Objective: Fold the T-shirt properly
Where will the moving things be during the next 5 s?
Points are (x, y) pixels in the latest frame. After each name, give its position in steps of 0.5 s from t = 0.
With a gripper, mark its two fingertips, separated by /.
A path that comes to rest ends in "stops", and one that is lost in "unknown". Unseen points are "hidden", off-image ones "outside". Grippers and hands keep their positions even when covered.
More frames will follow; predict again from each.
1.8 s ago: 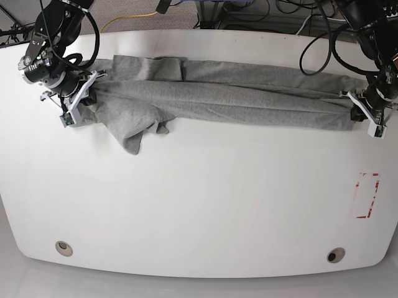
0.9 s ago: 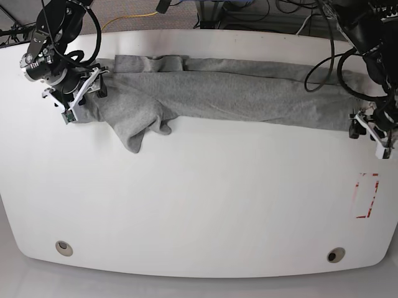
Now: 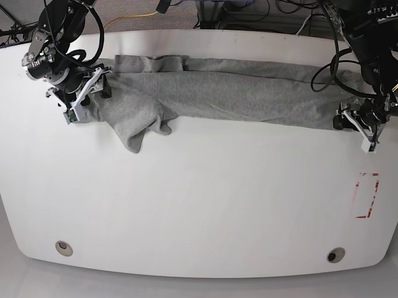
grey T-shirt with black lettering: (210, 94) (211, 96) (217, 100) (219, 105) (221, 110) (222, 118) (221, 129) (221, 125) (221, 112) (221, 99) (220, 96)
robot's left gripper: (355, 135)/(339, 133) (349, 141)/(348, 141) (355, 155)/(355, 155) (357, 159)/(357, 158) (357, 159)/(357, 159) (366, 188)/(365, 188) (371, 202)/(370, 202) (366, 179)/(365, 179) (374, 142)/(373, 142) (381, 117)/(380, 117) (380, 95)/(367, 92)
robot's right gripper: (108, 99)/(89, 104) (107, 113)/(88, 118) (113, 142)/(97, 144) (137, 139)/(117, 142) (135, 141)/(134, 141) (114, 174)/(113, 174) (112, 215)/(111, 216) (108, 182)/(107, 182) (102, 140)/(101, 140) (113, 106)/(112, 106) (127, 85)/(108, 94)

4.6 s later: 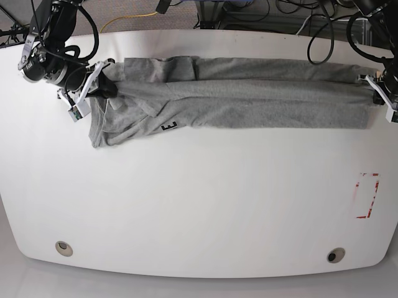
grey T-shirt with black lettering: (221, 96) (220, 96) (219, 96) (219, 96) (219, 96) (219, 96) (219, 96) (219, 96) (220, 95) (220, 95) (206, 98)
robot's left gripper: (380, 110)/(380, 110) (382, 97)/(365, 93) (375, 115)/(359, 113) (360, 106)/(345, 104) (360, 105)/(345, 103) (360, 105)/(345, 103) (364, 110)/(350, 109) (387, 109)/(368, 112) (372, 101)/(355, 105) (358, 103)/(356, 103) (309, 122)/(306, 120)
robot's right gripper: (114, 99)/(113, 99) (122, 88)/(100, 97) (112, 116)/(89, 121) (119, 122)/(99, 125) (111, 122)/(110, 122) (93, 102)/(87, 103) (110, 110)/(90, 113) (136, 102)/(126, 104) stops

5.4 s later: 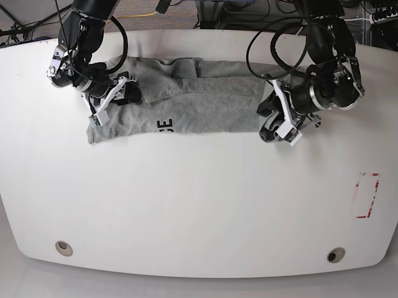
grey T-shirt with black lettering: (196, 98) (190, 98) (189, 98) (188, 98) (188, 98) (185, 98) (171, 102) (149, 114) (150, 120) (179, 120) (186, 123)
robot's left gripper: (262, 122)/(260, 120) (249, 120)/(240, 113) (224, 126)/(210, 112) (295, 114)/(280, 106) (286, 104)/(281, 102) (285, 104)/(280, 102) (252, 109)/(248, 107) (220, 125)/(215, 122) (218, 121)/(214, 120) (234, 117)/(230, 116) (235, 115)/(231, 115)
robot's right gripper: (137, 103)/(127, 105) (135, 103)/(125, 105) (135, 105)/(125, 107) (118, 129)/(96, 132) (83, 121)/(66, 116) (114, 115)/(101, 112) (93, 116)/(91, 116) (88, 136)/(86, 136) (113, 132)/(112, 133) (163, 136)/(161, 137) (185, 151)/(184, 152)

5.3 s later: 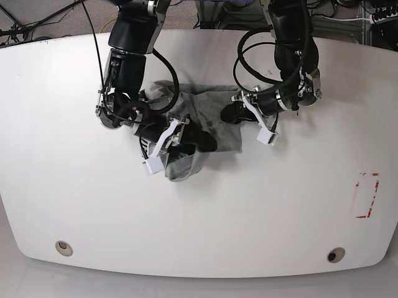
grey T-shirt with black lettering: (190, 125) (197, 122) (212, 118) (226, 113) (227, 113) (227, 113) (227, 113) (233, 110) (253, 100) stops
robot's left gripper: (235, 115)/(231, 114) (240, 113)/(236, 112) (274, 118)/(270, 116) (318, 129)/(314, 127) (375, 126)/(371, 125) (375, 114)/(371, 114) (374, 112)/(370, 112) (369, 110)/(365, 110) (369, 106)/(364, 106) (341, 129)/(337, 127) (274, 130)/(269, 126)
robot's right gripper: (208, 152)/(200, 155) (220, 151)/(202, 158) (197, 120)/(176, 134) (235, 90)/(218, 114) (262, 99)/(246, 125) (269, 91)/(258, 109) (263, 101)/(263, 102) (288, 103)/(288, 103) (309, 84)/(308, 85) (300, 84)/(287, 110) (232, 134)/(224, 143)

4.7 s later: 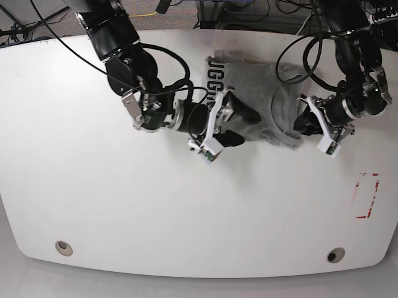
grey T-shirt with black lettering: (252, 99) (252, 99) (256, 107) (259, 115) (260, 120) (261, 124) (263, 125) (276, 124) (297, 122) (320, 122) (351, 126)
robot's left gripper: (306, 139)/(301, 136) (276, 107)/(272, 104) (296, 110)/(292, 107) (282, 154)/(278, 150) (308, 186)/(303, 182) (279, 145)/(262, 133) (271, 129)/(252, 125) (317, 122)/(300, 118) (319, 134)/(300, 132) (327, 125)/(310, 130) (360, 133)/(344, 131)
robot's right gripper: (266, 119)/(252, 139) (223, 132)/(217, 138) (206, 122)/(200, 129) (212, 103)/(206, 110) (244, 83)/(239, 91) (200, 122)/(193, 129) (168, 144)/(160, 148) stops

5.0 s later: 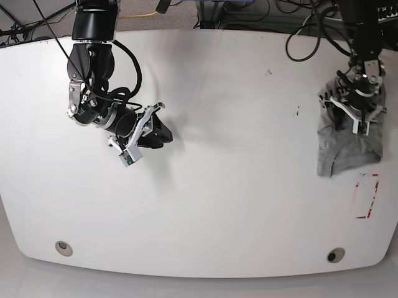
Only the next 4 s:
grey T-shirt with black lettering: (351, 126) (387, 122) (391, 112) stops
robot's left gripper: (360, 133)/(344, 131) (397, 128)/(384, 123) outside/(395, 109) (392, 157)/(376, 156) (344, 133)/(326, 131) (312, 47)/(292, 43) outside outside (279, 7)/(266, 5)
robot's right gripper: (169, 144)/(161, 148) (169, 141)/(162, 146) (169, 139)/(162, 144) (156, 146)/(147, 151) (128, 126)/(119, 130) (124, 45)/(115, 48) outside outside (143, 9)/(136, 7)

